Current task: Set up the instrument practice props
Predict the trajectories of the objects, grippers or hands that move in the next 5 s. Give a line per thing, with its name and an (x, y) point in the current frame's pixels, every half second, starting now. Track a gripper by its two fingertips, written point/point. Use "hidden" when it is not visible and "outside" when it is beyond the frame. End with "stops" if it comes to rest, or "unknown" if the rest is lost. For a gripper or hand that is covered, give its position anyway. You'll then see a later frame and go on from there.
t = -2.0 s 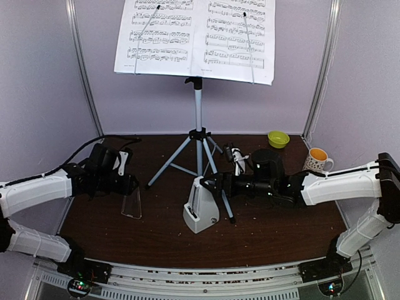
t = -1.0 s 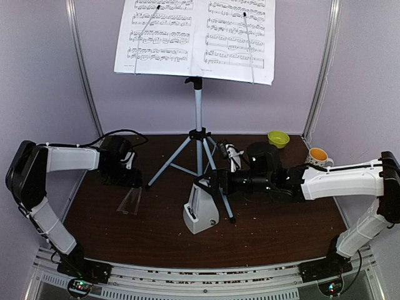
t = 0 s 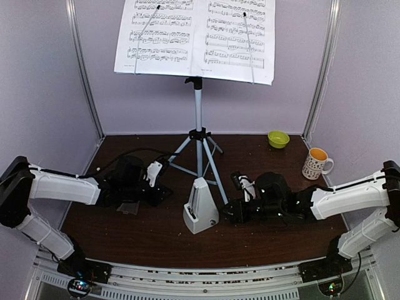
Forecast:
robot's left gripper: (169, 190)/(173, 193) (188, 190)/(191, 193) (182, 201)/(185, 204) (180, 200)/(183, 202) (182, 200)/(186, 202) (179, 206)/(182, 209) (180, 206)/(184, 209) (179, 194)/(183, 198) (182, 188)/(187, 192) stops
robot's right gripper: (220, 210)/(226, 208) (217, 208)/(222, 207) (210, 200)/(215, 199) (221, 205)/(226, 204) (213, 215)/(217, 213) (207, 204)/(212, 202) (211, 200)/(220, 196) (204, 199)/(220, 190) (195, 193)/(209, 186) (198, 192)/(208, 187) (199, 191)/(207, 188)

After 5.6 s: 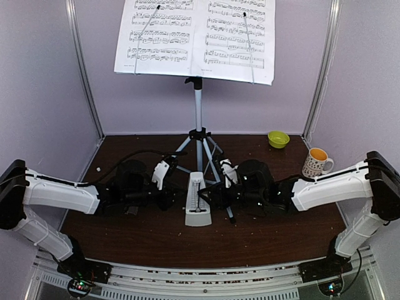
robot's left gripper: (183, 189)/(187, 192) (183, 189)/(187, 193) (183, 189)/(187, 193) (183, 189)/(187, 193) (183, 189)/(187, 193) (183, 189)/(187, 193) (183, 189)/(187, 193) (182, 189)/(187, 193) (182, 188)/(186, 192) (172, 179)/(177, 183) (137, 165)/(143, 167)
robot's right gripper: (199, 193)/(210, 188) (197, 189)/(207, 185) (198, 188)/(207, 185) (200, 189)/(208, 186) (199, 190)/(209, 186) (200, 188)/(208, 185) (202, 188)/(209, 186) (195, 193)/(211, 186) (196, 185)/(215, 180) (224, 187)/(242, 183) (240, 178)/(258, 176)

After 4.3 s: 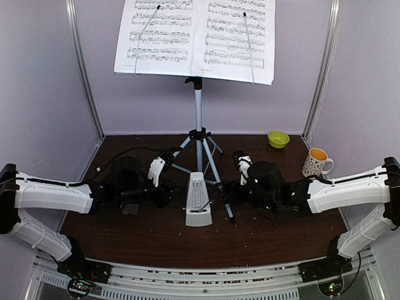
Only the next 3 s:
robot's left gripper: (178, 184)/(183, 188) (150, 170)/(155, 172) (120, 160)/(127, 161) (105, 140)/(127, 143) (94, 156)/(117, 156) (92, 169)/(114, 165) (91, 171)/(114, 167)
robot's right gripper: (216, 186)/(234, 182) (235, 186)/(253, 183) (255, 160)/(274, 160) (280, 133)/(299, 134) (284, 151)/(301, 152) (284, 164)/(301, 166) (285, 165)/(302, 167)

